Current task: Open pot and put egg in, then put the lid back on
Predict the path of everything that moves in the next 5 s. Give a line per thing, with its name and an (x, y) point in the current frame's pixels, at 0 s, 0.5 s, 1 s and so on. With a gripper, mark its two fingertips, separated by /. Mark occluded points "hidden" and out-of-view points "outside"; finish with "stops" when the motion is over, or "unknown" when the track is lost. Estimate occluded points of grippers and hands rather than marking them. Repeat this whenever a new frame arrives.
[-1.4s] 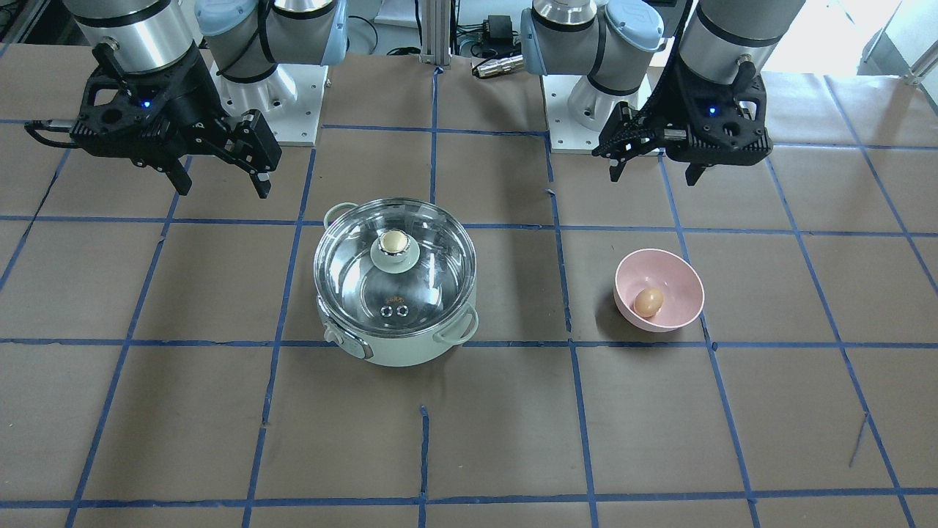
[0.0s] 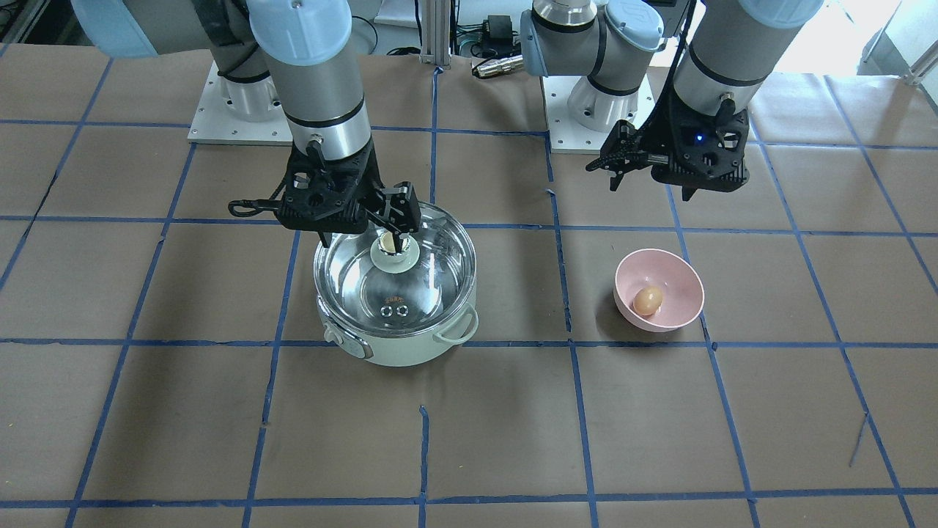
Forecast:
glass pot lid with knob: (394, 267) (394, 267) (394, 267) (394, 267) (392, 266) (376, 265) (343, 265) (278, 266) (249, 268) (238, 267) (240, 264)
robot's left gripper: (680, 196)/(615, 187) (681, 220)/(625, 203) (700, 243)/(649, 221) (702, 263)/(653, 239) (692, 269)/(644, 248) (677, 273)/(631, 252) (676, 279)/(630, 257) (680, 293)/(635, 271) (677, 297)/(634, 272) stops
robot's right gripper: (395, 248)/(330, 242) (408, 250)/(347, 244) (417, 250)/(361, 243) (413, 251)/(367, 245) (405, 251)/(374, 247) (400, 253)/(367, 249) (356, 256)/(320, 249) (277, 255)/(239, 249) (246, 256)/(208, 249) stops

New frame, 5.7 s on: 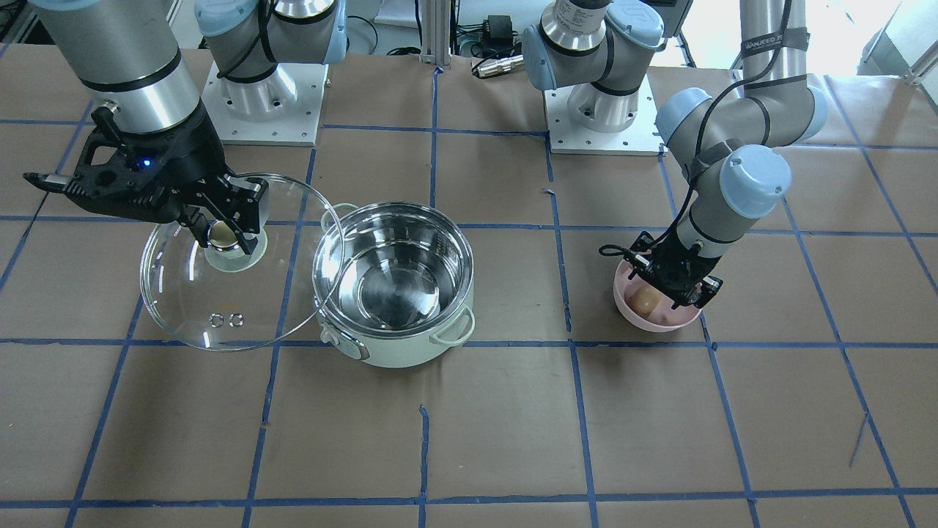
glass pot lid with knob: (240, 263) (239, 263) (238, 263) (228, 263) (221, 264) (220, 263) (219, 263) (218, 263) (218, 263) (218, 264) (204, 266)
brown egg: (645, 299) (644, 300) (643, 301) (643, 302) (644, 302) (645, 303) (646, 303) (648, 304) (649, 299) (648, 289) (586, 282)
robot's left gripper: (671, 304)/(632, 277) (671, 312)/(632, 285) (667, 315)/(630, 289) (663, 314)/(631, 293) (661, 315)/(629, 292) (659, 314)/(630, 293) (655, 311)/(634, 296) (656, 312)/(634, 297) (661, 312)/(639, 297) (665, 298)/(640, 283) (613, 293)/(584, 281)
robot's right gripper: (250, 249)/(211, 242) (249, 248)/(211, 241) (247, 249)/(209, 242) (240, 250)/(201, 244) (227, 250)/(187, 245) (228, 248)/(189, 243) (228, 248)/(188, 243) (226, 249)/(187, 244) stops

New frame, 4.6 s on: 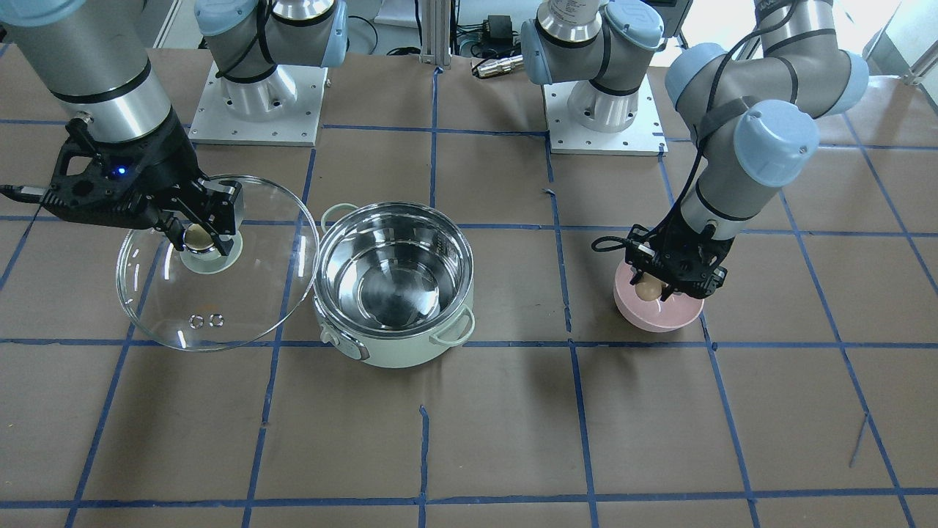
glass pot lid with knob: (218, 264) (200, 266) (182, 268) (170, 269) (158, 270) (151, 270) (151, 270) (151, 270) (169, 262) (231, 261) (343, 276)
brown egg: (648, 286) (567, 281) (490, 277) (445, 286) (401, 296) (372, 303) (366, 305) (361, 308) stops
robot's left gripper: (659, 296)/(633, 282) (594, 291)/(565, 279) (496, 285)/(466, 275) (424, 295)/(394, 286) (393, 313)/(364, 306) (384, 311)/(356, 304) (385, 312)/(356, 306) (393, 308)/(344, 297) (443, 293)/(386, 284) (530, 254)/(472, 246) (596, 211)/(531, 204)
robot's right gripper: (226, 249)/(186, 244) (214, 251)/(175, 246) (185, 255)/(145, 249) (156, 256)/(116, 251) (155, 256)/(115, 251) (155, 255)/(115, 250) (155, 255)/(115, 250) (155, 255)/(115, 250) (163, 246)/(123, 241) (234, 241)/(196, 236) (354, 257)/(317, 253)

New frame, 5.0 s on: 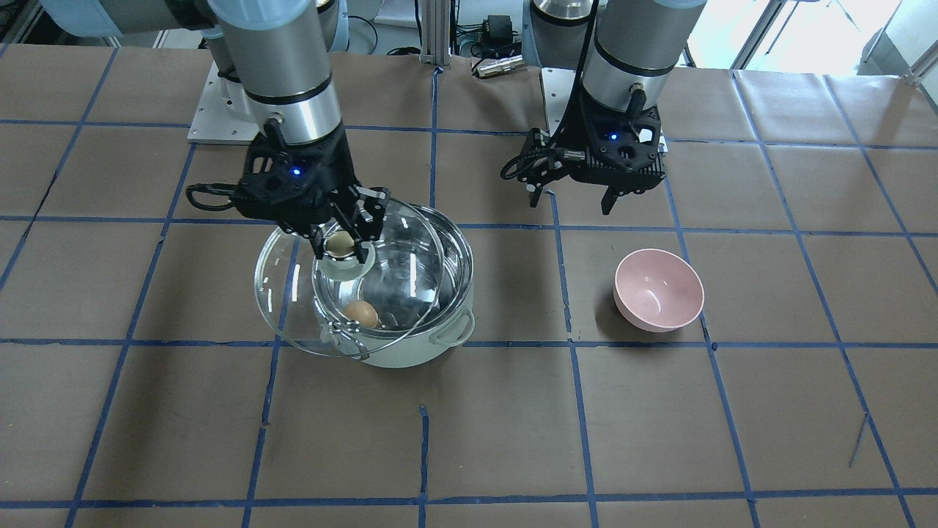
glass pot lid with knob: (349, 277) (369, 273) (387, 268) (387, 263) stops
robot's left gripper: (599, 210)/(534, 203) (675, 188)/(604, 185) (686, 192)/(615, 187) (687, 190)/(616, 184) (683, 185)/(613, 179) (678, 186)/(608, 179) stops
robot's right gripper: (359, 258)/(322, 254) (401, 261)/(367, 258) (400, 256)/(367, 252) (398, 248)/(366, 242) (397, 245)/(366, 240) (398, 245)/(366, 239) (401, 245)/(363, 238) (399, 248)/(357, 240) (374, 262)/(320, 253) (277, 247)/(208, 234) (252, 234)/(183, 219)

